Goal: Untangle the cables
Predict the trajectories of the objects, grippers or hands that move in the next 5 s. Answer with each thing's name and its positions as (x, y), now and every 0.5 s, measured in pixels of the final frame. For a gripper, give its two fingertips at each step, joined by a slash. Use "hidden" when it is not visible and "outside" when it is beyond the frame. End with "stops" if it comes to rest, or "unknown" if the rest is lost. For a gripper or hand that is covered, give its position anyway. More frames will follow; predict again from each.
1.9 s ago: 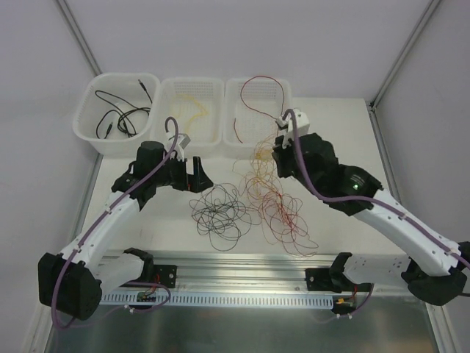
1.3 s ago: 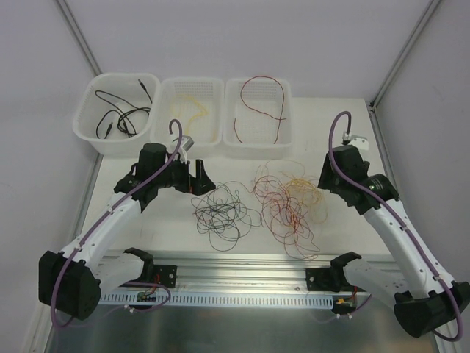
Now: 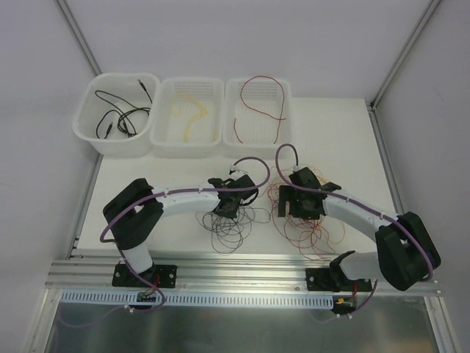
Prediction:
thin black wire bundle: (229, 221) (219, 170) (190, 161) (160, 139) (112, 80) (106, 90) (120, 118) (122, 123) stops
thin red wire bundle: (300, 213) (300, 211) (299, 210) (298, 209) (298, 209) (298, 209) (298, 209) (298, 209) (285, 210) (232, 207) (224, 201)
thin yellow wire bundle: (305, 199) (308, 199) (309, 197) (310, 196) (310, 196) (310, 196) (310, 196) (310, 197) (305, 201) (282, 213) (266, 213)
robot's left gripper: (224, 212)/(228, 213) (217, 170)/(218, 171) (172, 145)/(174, 145) (158, 133)/(159, 133) (89, 52)/(90, 51) (107, 81)/(108, 80) (108, 118)/(118, 115) (131, 106)/(156, 96) (166, 162)/(190, 158) (172, 165)/(195, 162) (199, 178)/(219, 178)
robot's right gripper: (280, 215)/(302, 217) (282, 208)/(304, 213) (284, 208)/(305, 214) (286, 206)/(309, 209) (290, 203)/(314, 202) (289, 209)/(312, 207) (289, 210)/(312, 208) (295, 208)/(320, 208) (277, 224)/(299, 223) (214, 197)/(237, 192) (268, 199)/(294, 195)

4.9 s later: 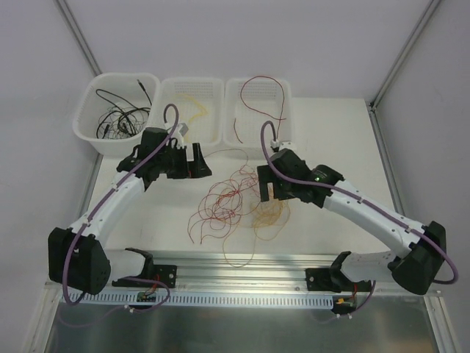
thin red wire bundle: (224, 201) (224, 201) (223, 201) (217, 197) (198, 187) (197, 185) (199, 185) (199, 185) (197, 187) (196, 186) (199, 183)
thin yellow wire bundle: (267, 213) (266, 214) (265, 212) (285, 199) (342, 176) (310, 196) (286, 209) (282, 211) (282, 213) (280, 214) (277, 208)
robot's left gripper: (191, 173)/(212, 172) (212, 192)/(233, 197) (212, 198)/(232, 204) (216, 201)/(218, 201) (188, 184)/(188, 184) (181, 179)/(182, 179) (188, 179)/(189, 179) (189, 179)/(190, 179) (189, 179)/(190, 179) (188, 179)/(189, 179) (175, 176)/(176, 176)
robot's right gripper: (263, 194)/(290, 189) (261, 210)/(286, 208) (275, 209)/(275, 209) (288, 195)/(288, 195) (372, 175)/(373, 175) (334, 191)/(346, 195) (282, 195)/(300, 191) (229, 195)/(244, 187) (206, 213)/(215, 203) (209, 210)/(209, 210) (267, 204)/(267, 204)

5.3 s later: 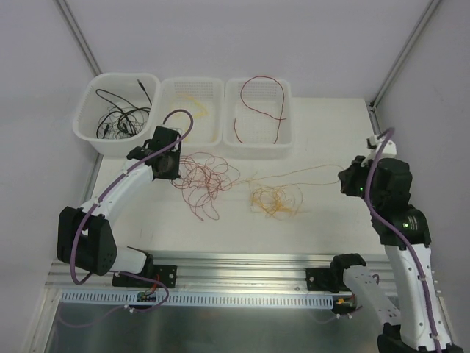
thin red wire bundle: (204, 181) (214, 178) (198, 186) (185, 194) (183, 201) (182, 201) (181, 201) (181, 200) (181, 197) (197, 198) (204, 200)
thin yellow wire bundle: (275, 197) (289, 187) (270, 193) (251, 200) (239, 212) (239, 213) (247, 211) (291, 196) (323, 196) (330, 200) (325, 205)
robot's left gripper: (172, 176)/(173, 176) (156, 175)/(157, 175) (130, 166)/(131, 166) (144, 181)/(150, 180) (157, 186)/(183, 185) (173, 191)/(198, 191) (177, 192)/(195, 192) (171, 197)/(176, 196) (160, 188)/(163, 187) (144, 180)/(152, 177) (186, 188)/(207, 187)
robot's right gripper: (340, 174)/(340, 174) (384, 139)/(384, 139) (400, 107)/(400, 107) (313, 195)/(328, 202) (262, 199)/(286, 196) (237, 203)/(256, 199) (258, 204)/(258, 204) (342, 189)/(342, 190) (352, 190)/(352, 190) (362, 184)/(368, 191) (305, 186)/(324, 189)

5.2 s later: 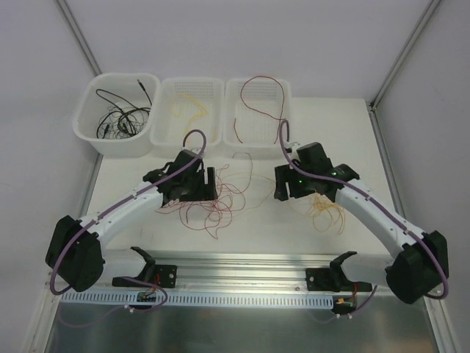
thin red wire bundle: (207, 200) (210, 199) (211, 199) (220, 198) (252, 193) (258, 204) (258, 205) (252, 203) (203, 191) (179, 210) (169, 206)
thin yellow wire bundle: (323, 207) (323, 207) (322, 206) (324, 205) (332, 202) (331, 207) (331, 209) (321, 209) (259, 202) (294, 228) (293, 234)
robot's left gripper: (198, 197)/(216, 196) (197, 212)/(213, 210) (197, 218)/(210, 216) (196, 218)/(207, 217) (189, 217)/(195, 215) (209, 193)/(231, 191) (239, 192)/(261, 191) (247, 199)/(251, 199) (160, 179)/(161, 179) (138, 181)/(139, 181) (158, 182)/(160, 182)
robot's right gripper: (276, 195)/(293, 191) (249, 180)/(262, 170) (249, 176)/(252, 173) (270, 167)/(270, 167) (374, 145)/(375, 145) (354, 150)/(354, 150) (348, 156)/(348, 156) (348, 161)/(348, 161) (379, 170)/(379, 170) (374, 170)/(379, 172) (273, 196)/(290, 187)

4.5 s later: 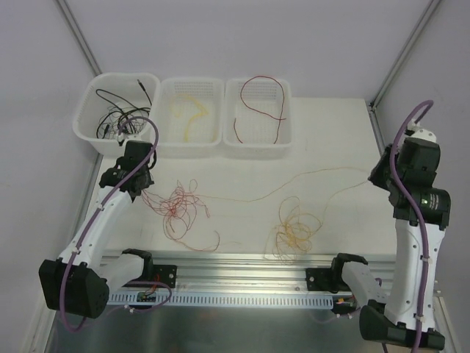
thin red wire bundle: (178, 210) (169, 206) (168, 205) (167, 205) (166, 205) stops
thin yellow wire bundle: (295, 228) (293, 234) (293, 235) (293, 235) (296, 233) (298, 231) (294, 233) (291, 236) (286, 234) (252, 170) (225, 126)
robot's left gripper: (138, 181)/(139, 181) (158, 182)/(160, 182) (160, 181)/(161, 181) (159, 182)/(161, 182) (149, 181)/(150, 181) (149, 182)/(150, 182) (152, 183)/(153, 183) (154, 184)/(156, 184) (155, 184)/(157, 184) stops
robot's right gripper: (373, 170)/(379, 172) (272, 196)/(289, 187) (199, 201)/(211, 192) (188, 205)/(189, 205) (285, 161)/(285, 161) (337, 181)/(337, 181) (297, 221)/(321, 225) (292, 233)/(318, 238) (290, 230)/(293, 231) (259, 170)/(260, 170) (234, 111)/(234, 111)

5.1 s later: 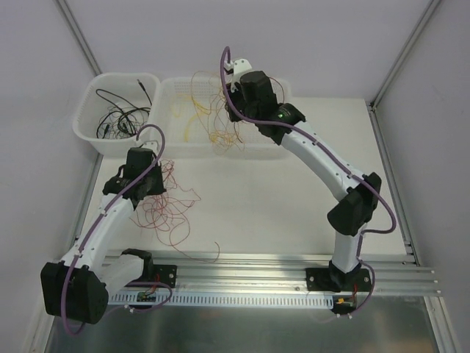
thin yellow wire bundle: (219, 118) (214, 127) (218, 146) (221, 159) (222, 165) (224, 170) (224, 169) (218, 181) (215, 166) (219, 148) (223, 153)
robot's left gripper: (161, 186)/(163, 186) (166, 178)/(190, 177) (203, 160)/(222, 162) (218, 150)/(230, 153) (219, 160)/(226, 161) (213, 163)/(223, 163) (217, 159)/(222, 158) (210, 149)/(210, 149) (207, 142)/(208, 142) (207, 123)/(207, 123) (210, 135)/(211, 135)
robot's right gripper: (227, 106)/(227, 106) (220, 120)/(220, 120) (220, 141)/(220, 141) (217, 152)/(217, 152) (215, 165)/(216, 165) (217, 169)/(217, 169) (216, 169)/(216, 168) (214, 192)/(215, 190) (221, 201)/(235, 184) (251, 162)/(278, 153) (235, 147)/(261, 141)

